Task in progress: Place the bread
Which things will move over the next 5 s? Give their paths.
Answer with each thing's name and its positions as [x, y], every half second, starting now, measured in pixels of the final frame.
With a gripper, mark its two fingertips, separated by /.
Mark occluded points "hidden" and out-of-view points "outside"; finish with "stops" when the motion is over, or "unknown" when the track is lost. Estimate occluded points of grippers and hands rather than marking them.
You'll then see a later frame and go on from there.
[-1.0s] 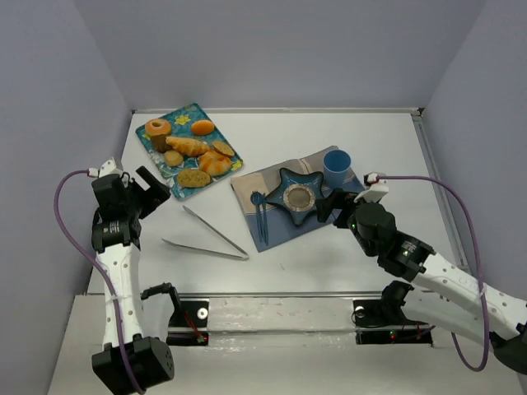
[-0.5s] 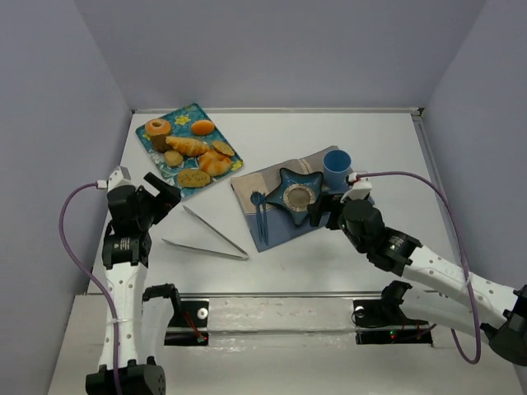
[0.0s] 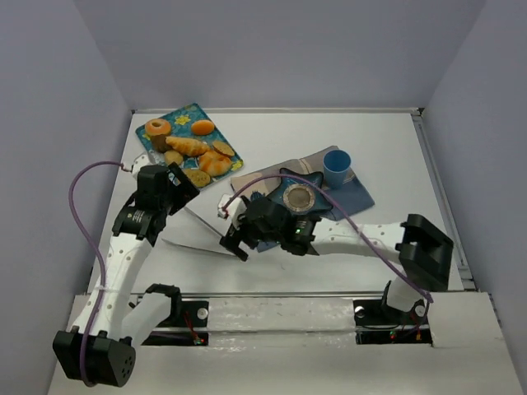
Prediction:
metal tongs: [210, 239] [210, 239] [210, 239] [209, 238] [217, 227] [234, 190] [240, 175] [239, 163] stops
robot's left gripper: [171, 203]/[194, 186] [157, 203]/[182, 186] [153, 203]/[178, 187] [150, 203]/[175, 186] [149, 202]/[174, 185] [148, 202]/[173, 185] [146, 202]/[170, 184] [147, 203]/[171, 185] [145, 203]/[168, 186] stops
robot's right gripper: [226, 246]/[238, 219] [215, 257]/[221, 230] [212, 255]/[220, 229] [208, 252]/[217, 233] [218, 243]/[222, 237] [233, 192]/[237, 188] [240, 179]/[248, 171] [236, 163]/[243, 154] [238, 166]/[245, 158] stops

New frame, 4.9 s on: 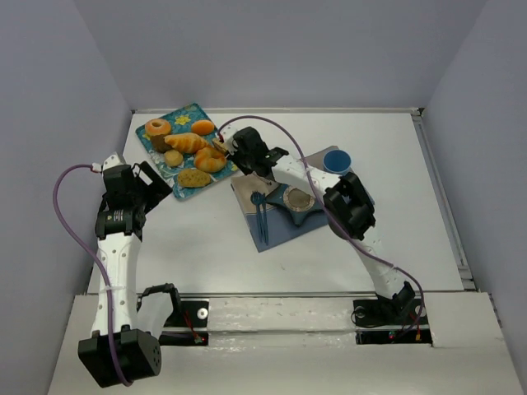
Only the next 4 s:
metal tongs: [236, 163] [241, 161] [283, 177] [319, 219] [315, 210] [288, 208] [249, 227] [228, 239] [226, 240]
small oval bread slice: [221, 146] [223, 141] [265, 148] [310, 188] [307, 193] hidden hidden hidden [306, 196]
robot's left gripper: [143, 203]/[166, 185] [143, 203]/[166, 185] [146, 203]/[168, 185] [148, 201]/[171, 185] [148, 201]/[171, 185] [148, 202]/[171, 186] [148, 202]/[171, 186] [152, 201]/[174, 185] [175, 199]/[197, 183]
robot's right gripper: [241, 164]/[244, 161] [238, 160]/[241, 157] [283, 180]/[287, 178] [314, 218]/[318, 217] [310, 216]/[322, 214] [284, 209]/[294, 203] [227, 237]/[240, 226] [233, 215]/[258, 203] [296, 197]/[326, 197]

